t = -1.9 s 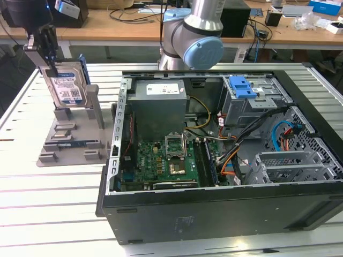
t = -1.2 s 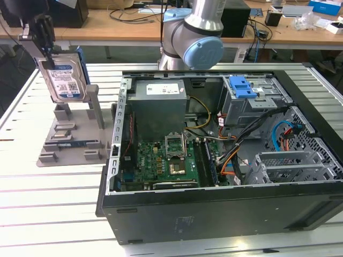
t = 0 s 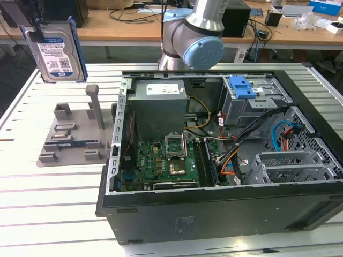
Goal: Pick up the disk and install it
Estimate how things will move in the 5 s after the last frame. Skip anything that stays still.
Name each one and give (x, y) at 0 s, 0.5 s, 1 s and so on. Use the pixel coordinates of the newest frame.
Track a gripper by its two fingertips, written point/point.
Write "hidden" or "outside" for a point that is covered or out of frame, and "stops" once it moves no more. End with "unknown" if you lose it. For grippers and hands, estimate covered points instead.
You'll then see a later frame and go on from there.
hard disk in blue caddy: (56, 53) (54, 48) (52, 42) (49, 35) (47, 29) (45, 22) (43, 15) (41, 8) (40, 4) stops
black robot gripper: (38, 42)/(40, 36) (35, 36)/(37, 31) (32, 29)/(35, 24) (29, 21)/(32, 16) (26, 13)/(29, 8) (24, 6)/(26, 2) outside outside outside outside outside

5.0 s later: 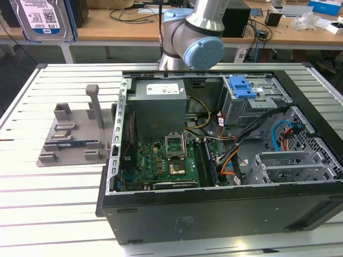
hard disk in blue caddy: (41, 4) (47, 4) (55, 4) (61, 4) (68, 5) (74, 5) (90, 5) (105, 5) (118, 6) (131, 6) (138, 7)

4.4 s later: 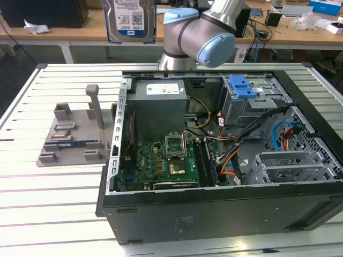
hard disk in blue caddy: (129, 6) (136, 7) (143, 8) (145, 10) (146, 13) (147, 16) (148, 19) (150, 22) (152, 25) (154, 27) (156, 30)
black robot gripper: outside outside outside outside outside outside (133, 2)/(134, 0) (135, 5)/(135, 1) (136, 7)/(137, 2) (138, 9)/(139, 3) (140, 11)/(141, 5)

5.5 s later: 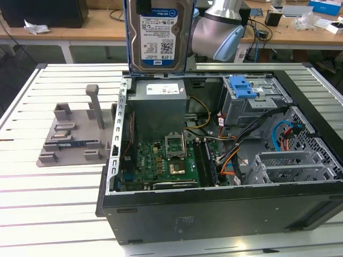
hard disk in blue caddy: (160, 32) (163, 33) (166, 35) (168, 36) (170, 37) (173, 39) (176, 41) (178, 42) (182, 46) (186, 49) (189, 51)
black robot gripper: (144, 13)/(144, 7) (147, 15)/(147, 9) (150, 17)/(150, 10) (153, 18)/(153, 12) (155, 20)/(155, 13) (158, 21)/(158, 14) (161, 23)/(161, 16) (163, 25)/(163, 18) (167, 29)/(167, 22) (171, 33)/(170, 26) (174, 36)/(173, 28)

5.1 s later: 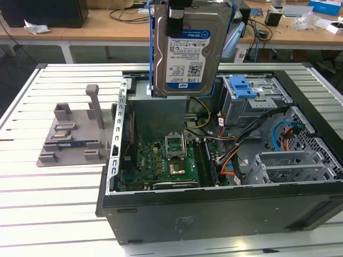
hard disk in blue caddy: (189, 51) (195, 54) (204, 56) (215, 57) (224, 58) (233, 58) (241, 60) (250, 63) (259, 67) (266, 72) (274, 77)
black robot gripper: (174, 36)/(174, 29) (180, 40)/(179, 32) (190, 42)/(189, 34) (203, 43)/(202, 35) (212, 44)/(210, 36) (222, 45)/(220, 36) (232, 46)/(229, 38) (242, 49)/(239, 41) (252, 54)/(248, 46) (261, 59)/(257, 50) (270, 64)/(265, 55)

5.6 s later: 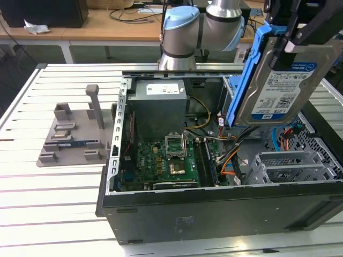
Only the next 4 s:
hard disk in blue caddy: (283, 83) (294, 86) (301, 87) (309, 88) (321, 90) (331, 92) (330, 99) (330, 106) (329, 113)
black robot gripper: (280, 70)/(275, 61) (293, 73)/(288, 64) (301, 75)/(296, 66) (311, 76)/(305, 67) (325, 78)/(319, 68) (337, 80)/(330, 71) (336, 88)/(330, 78) (336, 95)/(329, 86) (335, 102)/(329, 93)

